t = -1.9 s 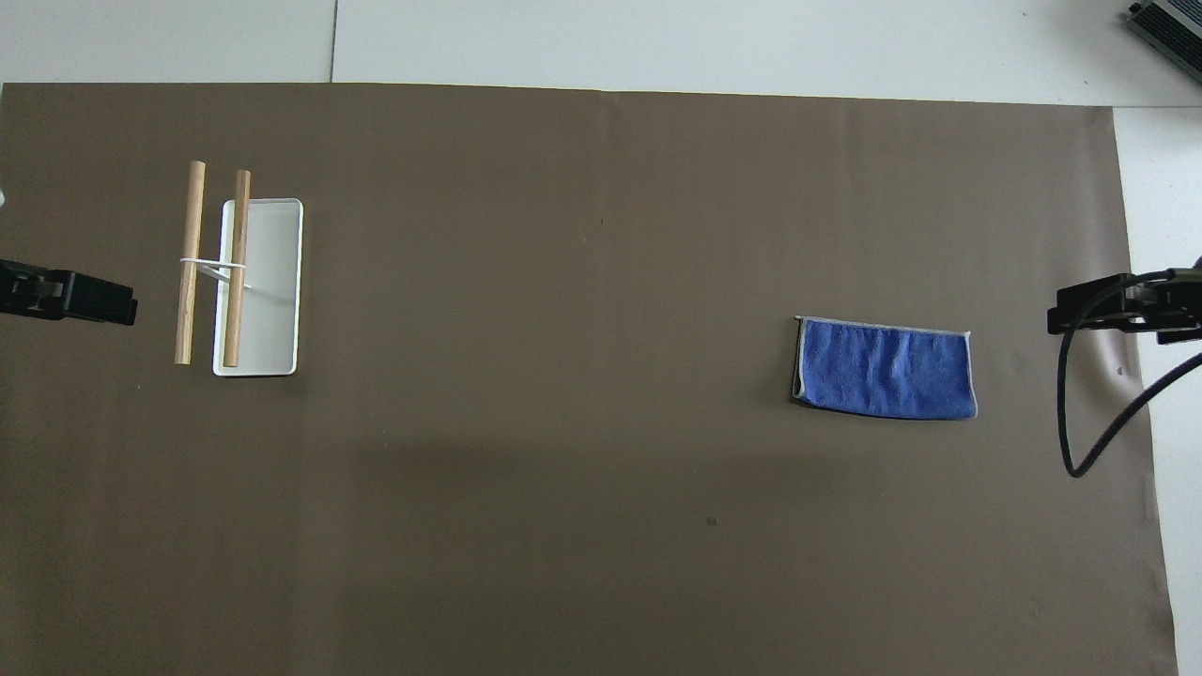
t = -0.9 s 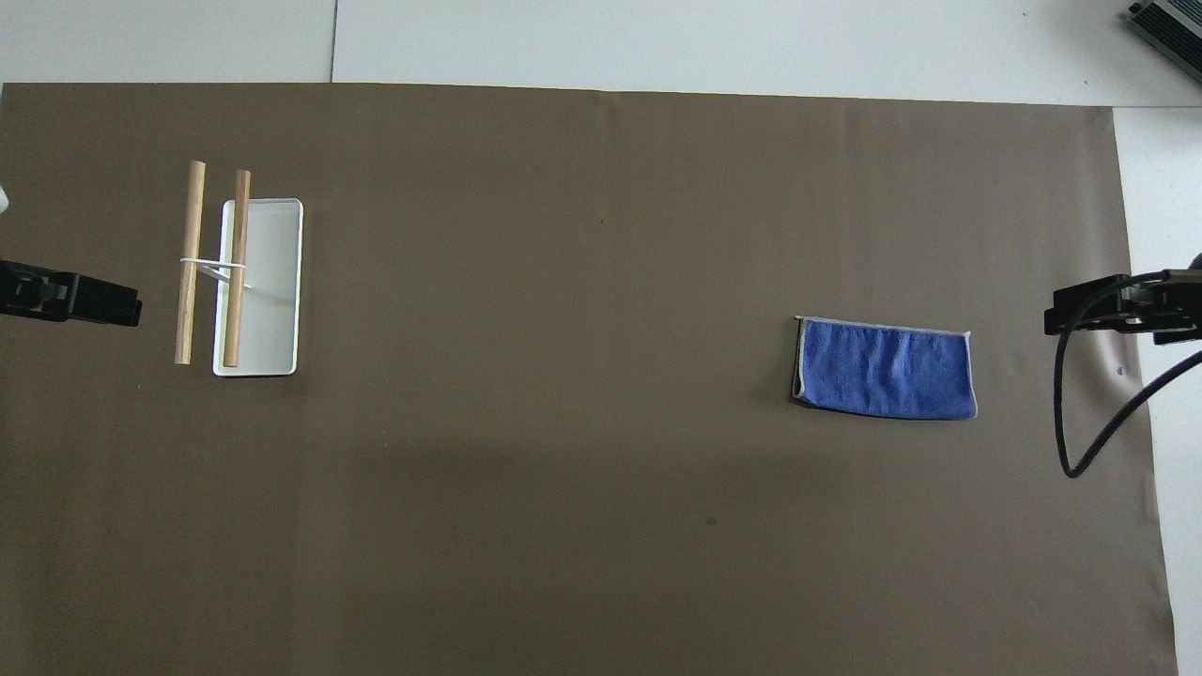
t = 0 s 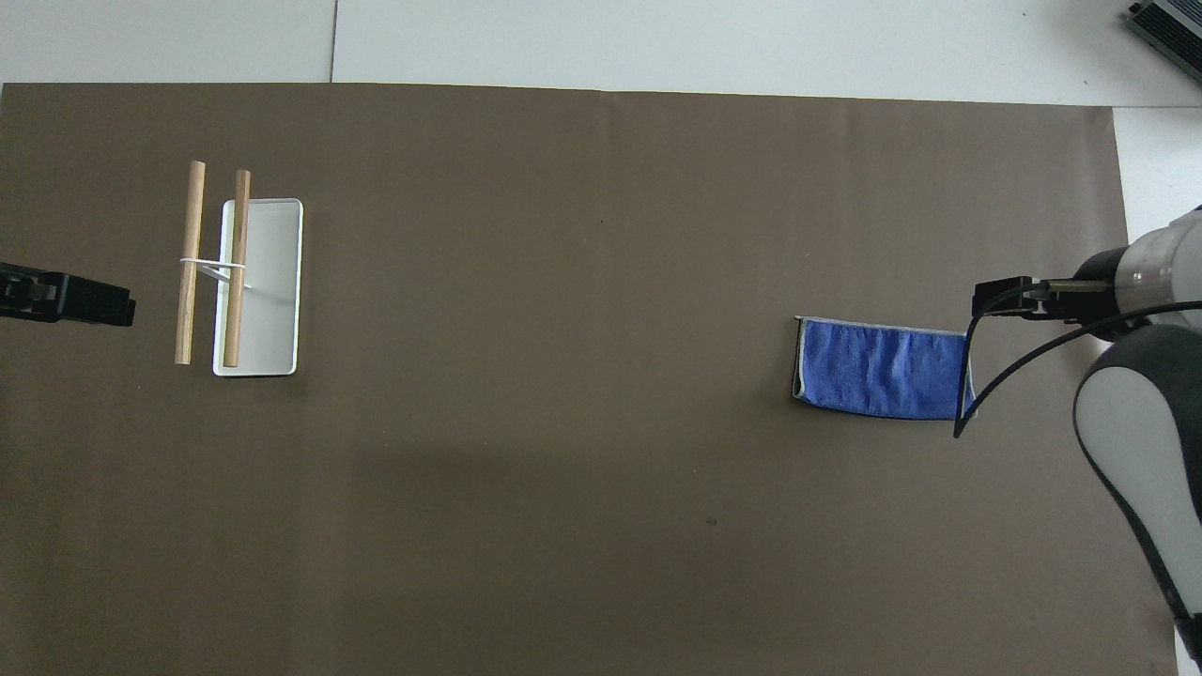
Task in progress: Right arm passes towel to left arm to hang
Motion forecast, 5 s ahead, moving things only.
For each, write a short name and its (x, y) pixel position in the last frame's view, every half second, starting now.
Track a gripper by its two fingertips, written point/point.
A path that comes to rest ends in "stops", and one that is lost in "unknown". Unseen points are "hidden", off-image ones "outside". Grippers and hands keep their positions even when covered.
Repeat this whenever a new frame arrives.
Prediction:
blue towel: (885, 370) (885, 370) (885, 370) (885, 363) (875, 351) (850, 320) (782, 287) (684, 275) (569, 279) (486, 295) (468, 300)
robot's left gripper: (125, 310)/(13, 298) (125, 310)/(14, 298) (127, 310)/(17, 299) (129, 310)/(18, 299) (129, 310)/(19, 299) (129, 310)/(19, 299) (129, 310)/(19, 299) (131, 311)/(20, 299) (160, 313)/(52, 307) (280, 319)/(194, 357) (342, 285)/(294, 366)
robot's right gripper: (1062, 312)/(976, 305) (979, 319)/(908, 320) (935, 344)/(872, 344) (919, 349)/(872, 352) (892, 344)/(889, 344) (883, 302)/(880, 302) (805, 260)/(803, 259) (711, 242)/(710, 240) (584, 249)/(584, 247) (483, 268)/(482, 266) (489, 263)/(488, 261)

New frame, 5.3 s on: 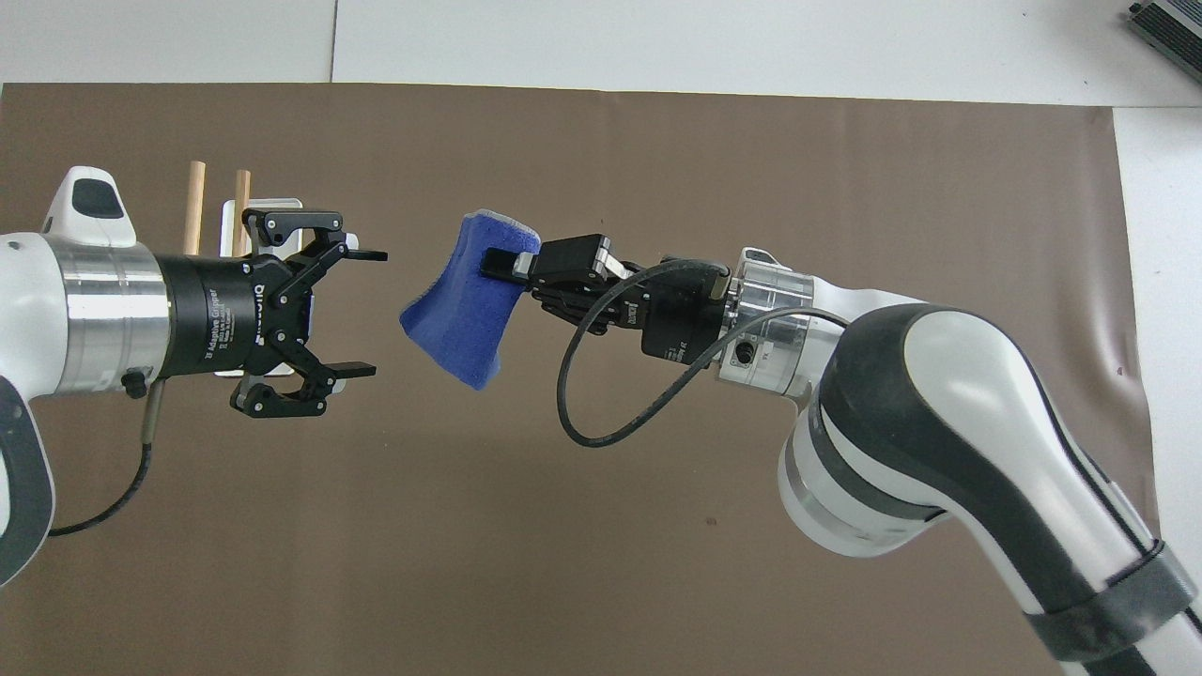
blue towel: (468, 300) (452, 276) (460, 275) (462, 276) (430, 293) (387, 310) (339, 294) (266, 248) (217, 213) (203, 219) (198, 227)
robot's left gripper: (375, 262)/(358, 363) (396, 245)/(408, 347) (425, 264)/(436, 322) (432, 295)/(433, 297) (392, 282)/(393, 284) (359, 279)/(359, 281) (297, 265)/(297, 267) (226, 226)/(226, 228) (164, 194)/(165, 195) (113, 209)/(114, 211) (106, 215)/(112, 220)
robot's right gripper: (485, 265)/(484, 262) (473, 238)/(473, 235) (475, 235)/(475, 232) (477, 234)/(477, 231) (523, 258)/(511, 235) (686, 254)/(627, 252) (816, 246)/(743, 257) (909, 274)/(821, 269) (1091, 284)/(992, 266) (1200, 325)/(1096, 309) (1182, 343)/(1078, 328)

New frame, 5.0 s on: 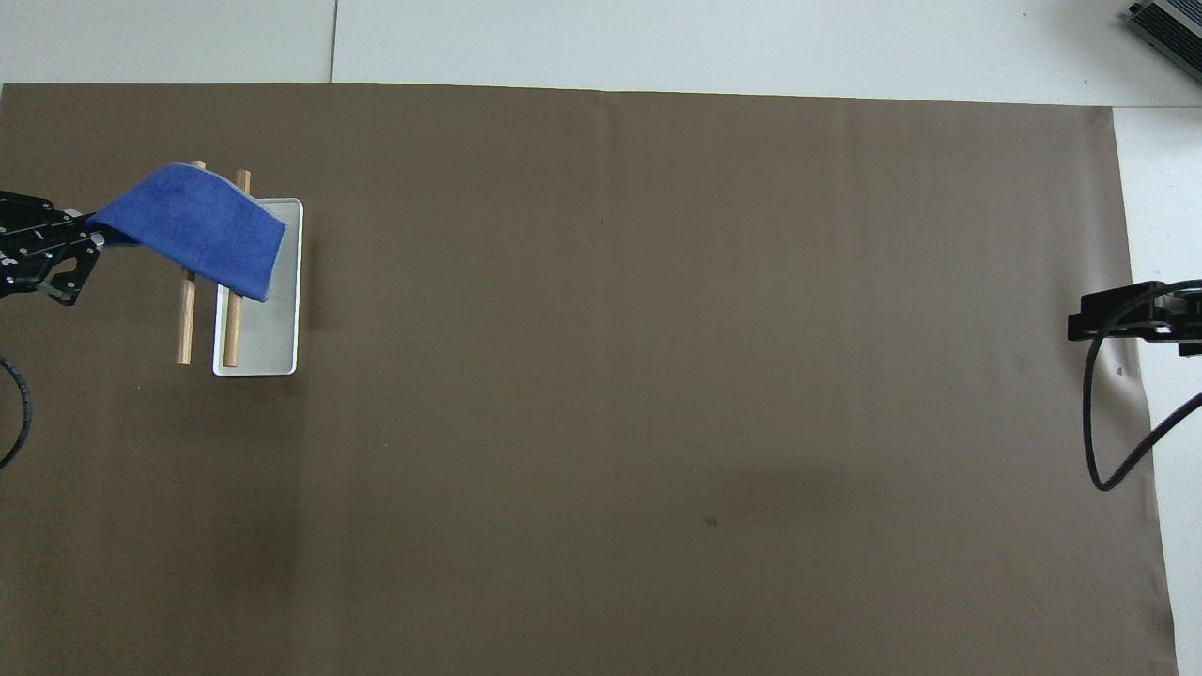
blue towel: (197, 227) (230, 231) stops
robot's left gripper: (107, 215)/(112, 220) (84, 209)/(115, 241) (77, 201)/(116, 246) (154, 192)/(170, 264) (226, 210)/(203, 294) (227, 251)/(149, 294) (186, 266)/(91, 289) (136, 283)/(26, 297) (126, 297)/(18, 286) (105, 297)/outside (108, 316)/outside
robot's right gripper: (1181, 343)/(1078, 328) (1175, 344)/(1071, 330) (1192, 345)/(1088, 329) outside/(1097, 319) (1183, 327)/(1080, 312) (1178, 326)/(1075, 311) (1161, 324)/(1058, 313) (1163, 326)/(1060, 313) (1164, 326)/(1061, 313) (1169, 327)/(1066, 313) (1175, 328)/(1071, 312)

